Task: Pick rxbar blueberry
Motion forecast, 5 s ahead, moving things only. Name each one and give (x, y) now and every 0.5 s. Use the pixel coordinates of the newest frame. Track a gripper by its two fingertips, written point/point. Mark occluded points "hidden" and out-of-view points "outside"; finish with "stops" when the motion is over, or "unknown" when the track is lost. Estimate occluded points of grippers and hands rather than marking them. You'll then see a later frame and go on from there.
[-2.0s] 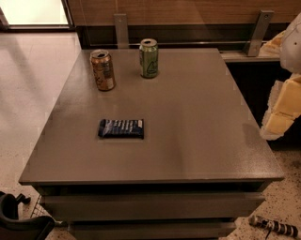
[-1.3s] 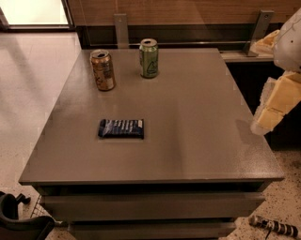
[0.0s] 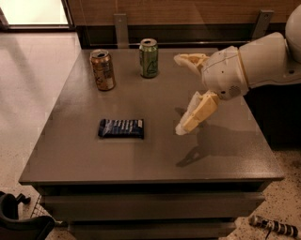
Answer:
robot gripper: (175, 59)/(179, 132) (168, 66)/(171, 136) (161, 73)/(164, 140) (145, 92)/(144, 150) (137, 99)/(133, 154) (135, 103)/(127, 157) (134, 105)/(122, 154) (132, 105)/(119, 141) (130, 107)/(119, 133) (129, 108)/(120, 131) (128, 109)/(121, 129)

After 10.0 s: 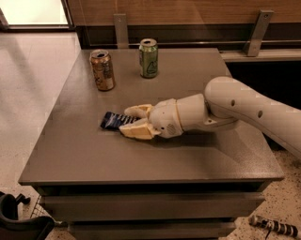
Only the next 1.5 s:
dark blue RXBAR blueberry bar: (124, 123) (124, 122) (124, 120) (127, 99)
robot gripper: (125, 112)/(120, 128) (125, 111)/(120, 128) (125, 108)/(120, 125) (128, 85)/(123, 105)

